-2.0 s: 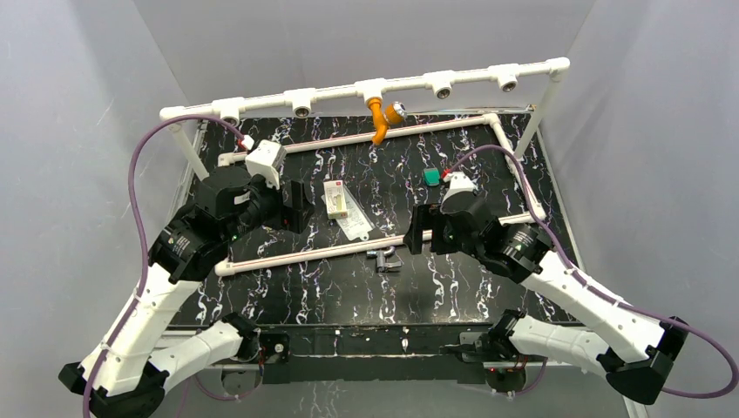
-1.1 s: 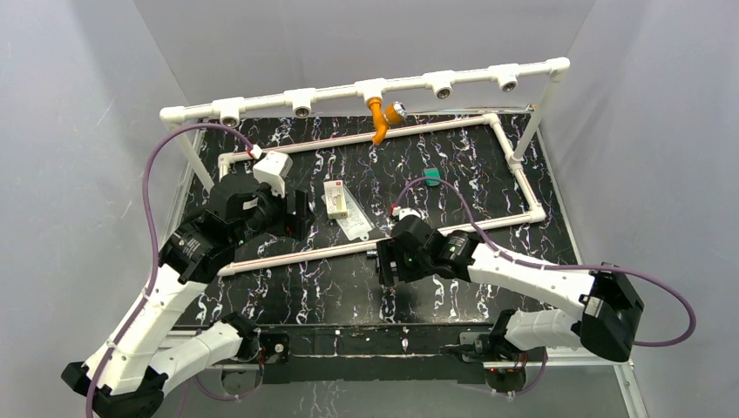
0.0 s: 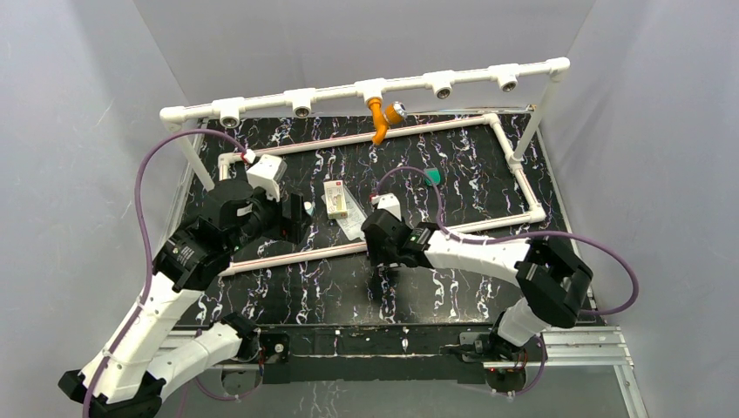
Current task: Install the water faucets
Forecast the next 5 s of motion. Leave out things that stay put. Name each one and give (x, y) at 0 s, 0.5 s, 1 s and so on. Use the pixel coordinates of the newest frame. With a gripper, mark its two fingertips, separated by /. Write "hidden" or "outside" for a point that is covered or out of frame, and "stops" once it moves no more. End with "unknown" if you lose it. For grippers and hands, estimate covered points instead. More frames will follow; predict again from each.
chrome faucet: (385, 259) hidden hidden (379, 259) (369, 265) (359, 270) (354, 271) (352, 271) (352, 271) (354, 267) (358, 260)
robot's left gripper: (280, 205)/(310, 217) (276, 207)/(307, 219) (278, 209)/(308, 220) (285, 224)/(313, 232) (299, 255)/(324, 254) (327, 274)/(339, 266) (337, 272)/(343, 265) (339, 271)/(341, 268) (341, 271)/(343, 268) (344, 269)/(346, 265) (342, 245)/(344, 242)
robot's right gripper: (373, 255)/(392, 250) (374, 257)/(390, 254) (378, 260)/(387, 258) (375, 262)/(385, 260) (364, 267)/(374, 264) (350, 273)/(359, 269) (342, 276)/(351, 271) (342, 275)/(350, 270) (343, 275)/(353, 270) (348, 278)/(369, 257) (372, 297)/(379, 258)

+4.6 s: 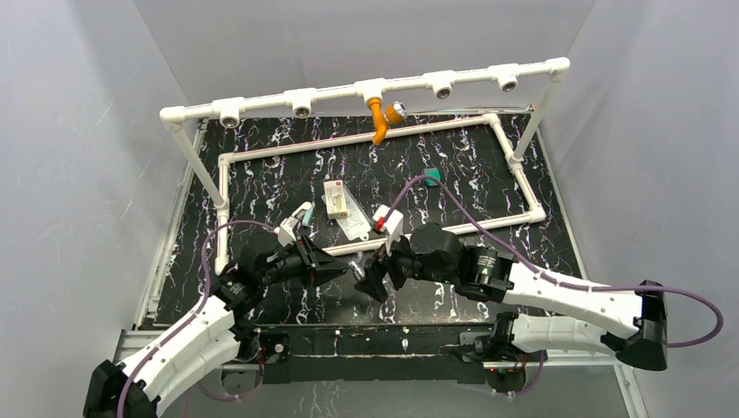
chrome faucet: (356, 267) (358, 258) (361, 250) (361, 248) (361, 250) (360, 252) (359, 251) (358, 254) (357, 263) (354, 263) (345, 261)
robot's left gripper: (346, 268)/(348, 264) (343, 244)/(344, 240) (342, 246)/(342, 242) (344, 247)/(344, 242) (346, 251)/(345, 247) (346, 253)/(345, 248) (346, 259)/(346, 244) (331, 242)/(341, 238) (317, 249)/(329, 256) (324, 263)/(334, 276) (331, 264)/(337, 278)
robot's right gripper: (355, 284)/(372, 257) (374, 291)/(379, 251) (371, 264)/(378, 228) (365, 250)/(368, 223) (361, 241)/(361, 228) (358, 238)/(358, 234) (359, 244)/(359, 239) (362, 247)/(364, 239) (363, 280)/(364, 273) (358, 286)/(358, 282) (345, 280)/(345, 277)

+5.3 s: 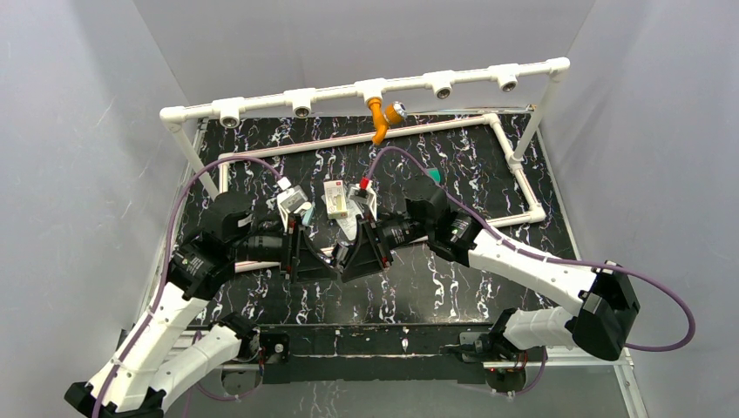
chrome faucet: (341, 257) (343, 259) (347, 260) (348, 260) (350, 254) (348, 245) (346, 235) (344, 228) stops
robot's left gripper: (333, 265)/(336, 275) (334, 263)/(336, 271) (335, 264)/(336, 268) (335, 265)/(336, 269) (334, 259)/(336, 262) (332, 246)/(333, 248) (331, 239)/(331, 240) stops
robot's right gripper: (340, 276)/(340, 273) (342, 278)/(341, 275) (348, 281)/(347, 278) (348, 281)/(347, 278) (351, 279)/(350, 264) (350, 266)/(351, 256) (347, 251)/(346, 241) (340, 241)/(340, 235) stops

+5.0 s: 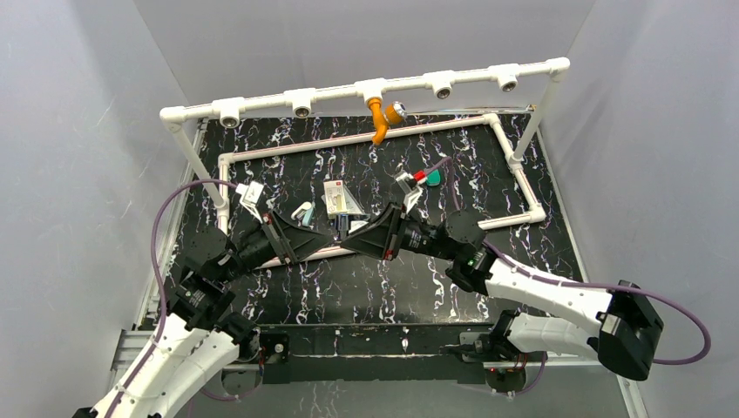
chrome faucet: (348, 225) (370, 214) (406, 186) (426, 179) (431, 172) (433, 169) (445, 157) (458, 137) (460, 129) (463, 121) (457, 115)
white pipe frame with orange faucet: (369, 158) (369, 158) (369, 158) (369, 158) (369, 158) (369, 158) (369, 159) (368, 164) (366, 169) (365, 175) (365, 176)
robot's left gripper: (329, 234)/(333, 237) (307, 206)/(323, 210) (301, 140)/(327, 142) (298, 69)/(331, 73) (304, 41)/(340, 47) (289, 45)/(322, 47) (281, 59)/(314, 61) (276, 70)/(309, 72) (268, 87)/(300, 87) stops
robot's right gripper: (341, 239)/(341, 237) (360, 228)/(362, 225) (402, 199)/(408, 197) (421, 191)/(428, 188) (432, 179)/(439, 176) (430, 180)/(436, 178) (441, 166)/(448, 164) (461, 140)/(468, 139) (450, 138)/(457, 136) (452, 130)/(459, 127) (449, 124)/(456, 121)

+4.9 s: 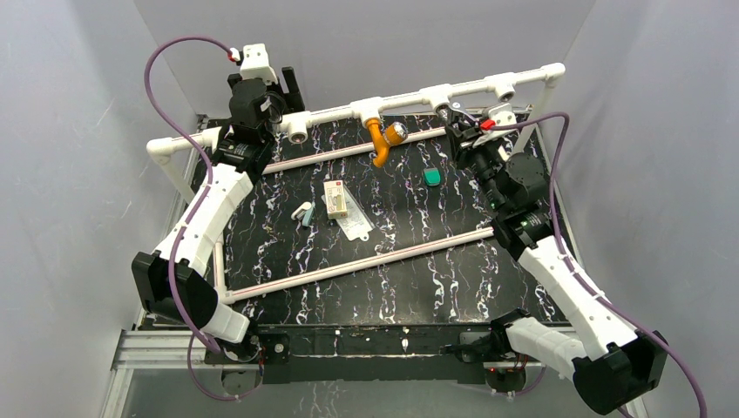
robot's right gripper: (450, 124)/(457, 121) (449, 122)/(455, 120) (449, 120)/(456, 117) (446, 120)/(453, 118) (443, 120)/(450, 117) (440, 118)/(447, 116) (440, 118)/(447, 117) (440, 118)/(446, 118) (441, 118)/(444, 121) stops

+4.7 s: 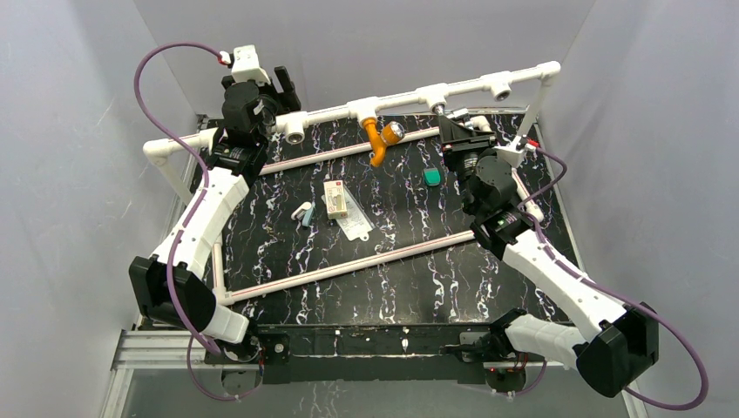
robot's right gripper: (442, 118)/(442, 122) (441, 120)/(440, 125) (442, 120)/(441, 125) (438, 119)/(436, 129) (437, 119)/(436, 129) (430, 120)/(430, 131) (443, 108)/(451, 115) (449, 122)/(477, 111) (468, 135)/(489, 112) (469, 147)/(471, 122) (456, 145)/(449, 120)

